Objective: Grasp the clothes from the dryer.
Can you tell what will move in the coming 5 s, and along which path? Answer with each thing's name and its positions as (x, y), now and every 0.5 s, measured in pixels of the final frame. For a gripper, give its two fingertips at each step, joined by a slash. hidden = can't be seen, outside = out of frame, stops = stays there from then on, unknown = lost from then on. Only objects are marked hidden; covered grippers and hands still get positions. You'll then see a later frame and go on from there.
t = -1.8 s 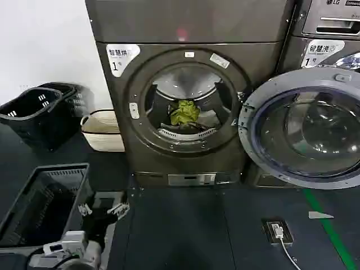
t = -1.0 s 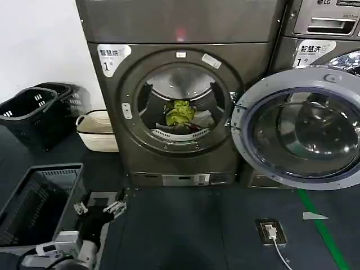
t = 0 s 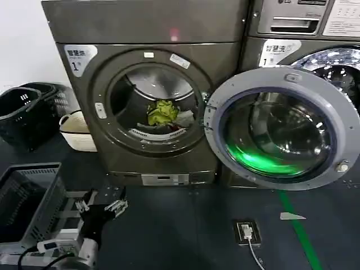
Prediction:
light grey cloth: (183, 119) (180, 121) (176, 123) (176, 127) (177, 133) (177, 137) (176, 142) (176, 146) stops
robot gripper: (93, 188)/(125, 187) (94, 187)/(126, 186) (94, 186)/(126, 185) (95, 185)/(127, 185) (96, 184)/(128, 185) (97, 182)/(129, 182) (99, 179)/(130, 179) (103, 172)/(133, 172) (120, 146)/(146, 148) (135, 120)/(157, 122) (146, 114)/(166, 116)

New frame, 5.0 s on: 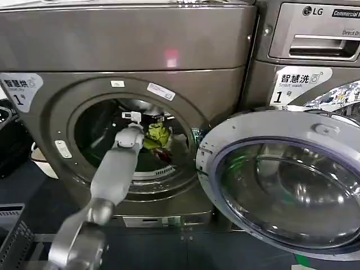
light grey cloth: (176, 146) (176, 146) (176, 146) (176, 146) (176, 146) (175, 147) (174, 147) (169, 145) (165, 134) (157, 122) (154, 124)
robot gripper: (146, 114)/(166, 116) (157, 131)/(174, 130) (156, 161)/(170, 152) (148, 169)/(166, 159) (150, 170)/(166, 161) (153, 168)/(163, 162) (156, 163)/(161, 159) (158, 145)/(163, 144) (151, 122)/(155, 121) (137, 102)/(142, 102) (136, 103)/(140, 103)

